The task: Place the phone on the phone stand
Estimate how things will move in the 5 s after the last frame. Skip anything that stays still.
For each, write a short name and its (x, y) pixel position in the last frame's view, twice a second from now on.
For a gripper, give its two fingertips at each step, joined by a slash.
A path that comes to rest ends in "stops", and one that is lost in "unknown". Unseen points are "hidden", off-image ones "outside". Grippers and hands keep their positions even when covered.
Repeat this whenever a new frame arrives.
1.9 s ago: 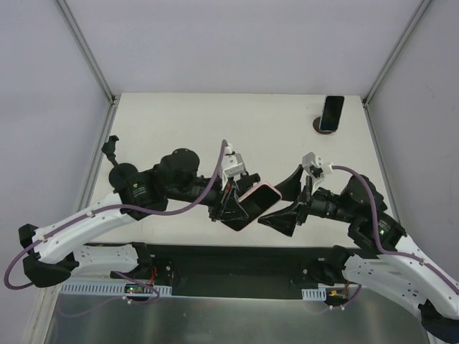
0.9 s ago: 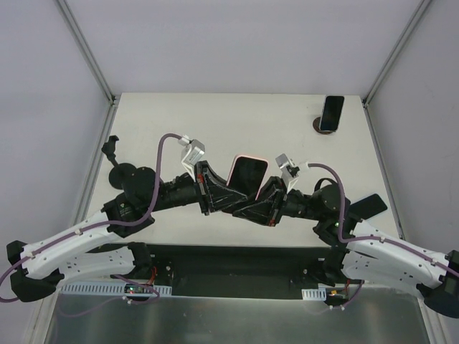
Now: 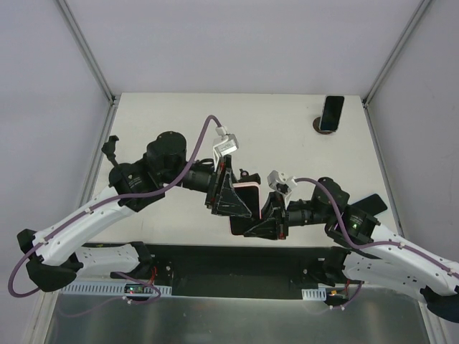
pink-cased phone: (245, 209) (245, 209) (240, 203) (213, 179) (218, 165) (227, 171) (236, 179) (249, 191) (256, 190) (253, 188) (248, 185)
black clamp phone stand: (244, 191) (244, 191) (244, 191) (244, 191) (244, 191) (243, 191) (241, 192) (236, 197) (233, 203) (233, 202) (232, 194)
robot's left gripper: (251, 203)/(252, 213) (252, 201)/(253, 208) (249, 195)/(250, 197) (210, 164)/(212, 165) (227, 146)/(229, 148) (218, 153)/(219, 155) (235, 166)/(236, 168) (254, 182)/(254, 184) (265, 182)/(264, 184) (263, 185)/(262, 188) (249, 177)/(249, 179)
robot's right gripper: (243, 232)/(243, 230) (244, 233)/(244, 231) (242, 226)/(249, 204) (263, 195)/(282, 187) (255, 182)/(266, 177) (256, 179)/(258, 178) (256, 177)/(257, 177) (250, 181)/(250, 180) (247, 182)/(247, 181) (248, 185)/(248, 184) (252, 175)/(252, 175)

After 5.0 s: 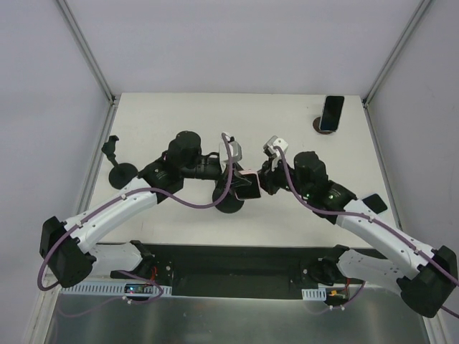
pink-cased phone: (247, 185) hidden hidden hidden hidden (234, 169) (236, 169) (233, 171) (231, 170) (251, 153) (289, 119)
black clamp phone stand: (232, 194) hidden hidden hidden hidden (231, 177) (231, 179) (232, 180) (232, 179) (249, 165) (285, 134)
robot's left gripper: (249, 177)/(249, 179) (238, 178)/(240, 180) (242, 180)/(244, 182) (242, 182)/(244, 184) (238, 156)/(240, 157) (234, 160)/(236, 161) (228, 157)/(238, 166) (188, 136)/(209, 146) (181, 137)/(203, 144) (185, 138)/(205, 146) (192, 142)/(212, 149)
robot's right gripper: (252, 175)/(252, 175) (255, 179)/(256, 179) (259, 184)/(260, 184) (259, 186)/(260, 186) (230, 198)/(239, 196) (245, 195)/(264, 177) (236, 179)/(253, 160) (223, 165)/(243, 149) (221, 163)/(238, 152) (253, 138)/(273, 131) (294, 101)/(314, 100)

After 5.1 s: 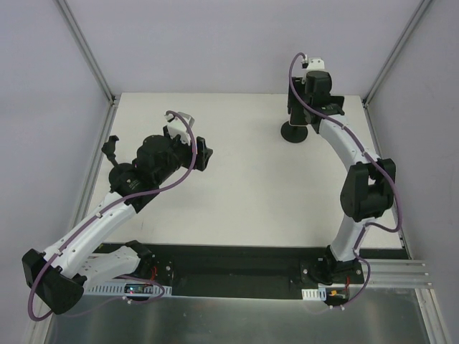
black clamp phone stand: (120, 164) (120, 164) (120, 164) (120, 164) (120, 164) (120, 164) (121, 165) (121, 165) (174, 166) (222, 180) (229, 183)
robot's left gripper: (193, 142)/(212, 149) (193, 142)/(212, 150) (194, 143)/(214, 151) (186, 140)/(208, 146) (148, 153)/(176, 148) (99, 159)/(126, 143) (104, 158)/(120, 151) (110, 155)/(116, 152) (162, 149)/(167, 149) (221, 167)/(224, 171) (207, 157)/(223, 170)
robot's right gripper: (294, 96)/(313, 95) (294, 89)/(313, 89) (294, 85)/(319, 85) (250, 149)/(276, 143) (239, 199)/(262, 189) (246, 196)/(268, 187) (254, 195)/(277, 186) (256, 197)/(279, 188) (260, 197)/(283, 189) (268, 198)/(293, 194) (322, 181)/(344, 196)

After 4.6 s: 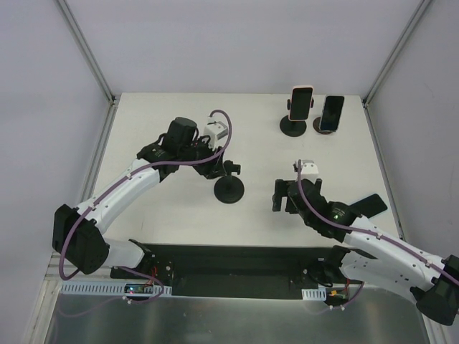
blue-cased phone: (366, 207) (366, 207) (366, 207) (364, 207) (338, 196) (314, 191) (311, 191) (310, 191) (299, 193) (289, 195) (289, 195)
robot's left gripper: (220, 166)/(226, 173) (198, 152)/(217, 166) (195, 153)/(215, 167) (198, 153)/(217, 167) (200, 154)/(218, 167) (197, 152)/(216, 165) (195, 152)/(214, 163) (191, 151)/(211, 161) (225, 131)/(239, 138) (227, 149)/(239, 156) (217, 143)/(231, 153)
robot's right gripper: (275, 197)/(300, 196) (349, 185)/(364, 207) (360, 194)/(372, 216) (354, 199)/(370, 219) (326, 192)/(345, 205) (291, 195)/(314, 203) (295, 191)/(317, 202) (301, 192)/(317, 201) (292, 186)/(309, 186) (284, 181)/(309, 182) (279, 193)/(302, 199)

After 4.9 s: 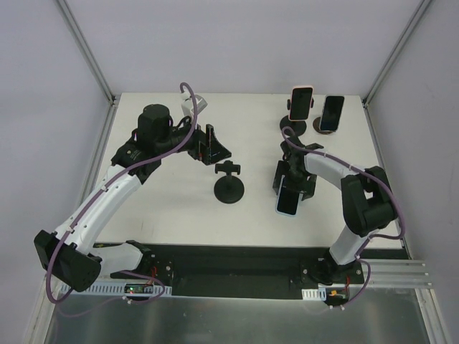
blue-cased phone: (289, 195) (289, 195) (290, 195) (279, 179) (258, 173) (238, 167) (227, 157) (225, 153) (227, 152) (229, 151) (231, 156)
robot's left gripper: (217, 142)/(232, 152) (217, 143)/(232, 153) (218, 144)/(232, 153) (227, 148)/(238, 159) (244, 166)/(250, 177) (242, 174)/(243, 175) (212, 159)/(214, 161) (217, 152)/(218, 154) (213, 143)/(215, 144) (218, 154)/(219, 154) (222, 162)/(221, 162)
robot's right gripper: (279, 193)/(302, 198) (280, 195)/(300, 200) (281, 195)/(298, 198) (275, 184)/(293, 176) (251, 189)/(267, 173) (246, 187)/(269, 167) (248, 177)/(267, 181) (236, 153)/(235, 165) (243, 168)/(246, 165) (244, 170)/(248, 164) (246, 167)/(249, 162)

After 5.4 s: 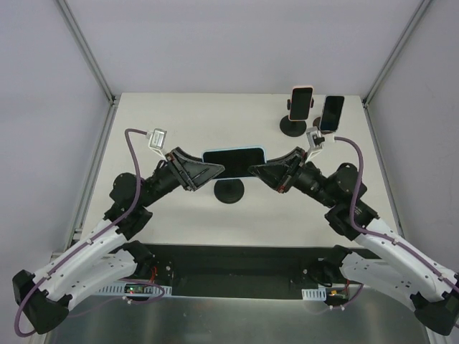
blue-cased phone: (234, 163) (246, 198) (250, 211) (246, 203) (243, 195) (240, 192) (244, 194) (248, 205) (243, 208) (222, 191) (184, 153)
robot's left gripper: (222, 162)/(223, 165) (230, 170)/(234, 189) (253, 219)/(253, 225) (241, 197)/(241, 199) (242, 194)/(242, 196) (231, 188)/(231, 191) (245, 190)/(245, 192) (248, 184)/(249, 188) (247, 192)/(248, 194) (238, 185)/(239, 188) (181, 141)/(183, 143)
robot's right gripper: (250, 165)/(250, 164) (261, 203)/(262, 201) (263, 215)/(264, 213) (247, 218)/(252, 200) (236, 216)/(239, 199) (245, 221)/(247, 198) (233, 209)/(234, 207) (240, 222)/(240, 220) (237, 225)/(237, 222) (227, 221)/(233, 199) (237, 178)/(250, 174)

